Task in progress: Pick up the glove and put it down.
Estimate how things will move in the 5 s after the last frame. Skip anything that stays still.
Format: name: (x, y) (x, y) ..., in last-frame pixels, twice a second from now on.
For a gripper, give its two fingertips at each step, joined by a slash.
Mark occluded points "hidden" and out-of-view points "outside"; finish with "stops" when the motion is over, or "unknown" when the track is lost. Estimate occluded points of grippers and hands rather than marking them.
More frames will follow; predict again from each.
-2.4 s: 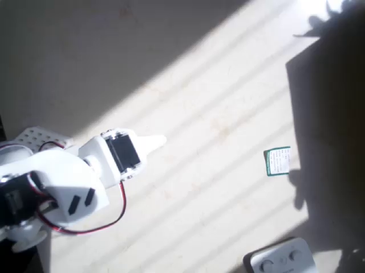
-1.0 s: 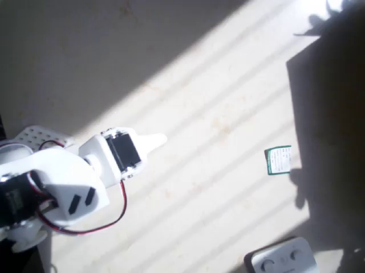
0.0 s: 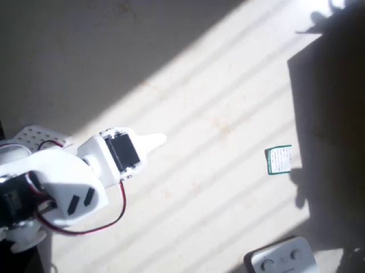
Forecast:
gripper: (161, 140)/(161, 140) (161, 140)/(161, 140) (167, 141)/(167, 141) (214, 132)/(214, 131) outside outside outside outside outside outside outside

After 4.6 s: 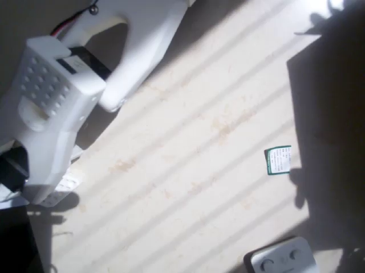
white fabric glove: hidden hidden hidden hidden (345, 87) (337, 172) (327, 189) (316, 186) (308, 184) stops
gripper: outside outside outside outside (341, 92)/(344, 91) (333, 204)/(336, 204) (293, 199)/(295, 199) (289, 197)/(291, 197) (273, 193)/(311, 193) (291, 155)/(338, 146) (277, 86)/(321, 60)

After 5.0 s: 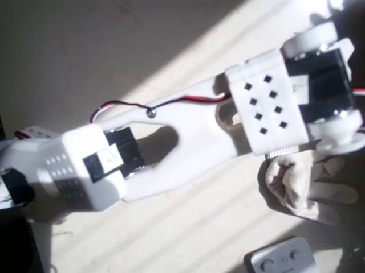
gripper: (277, 86)/(321, 60) (277, 84)/(312, 64) (277, 84)/(277, 84) (277, 84)/(277, 84) (292, 88)/(292, 88) (299, 118)/(299, 118) (202, 140)/(202, 139) (165, 144)/(165, 144) (159, 144)/(159, 144) stops

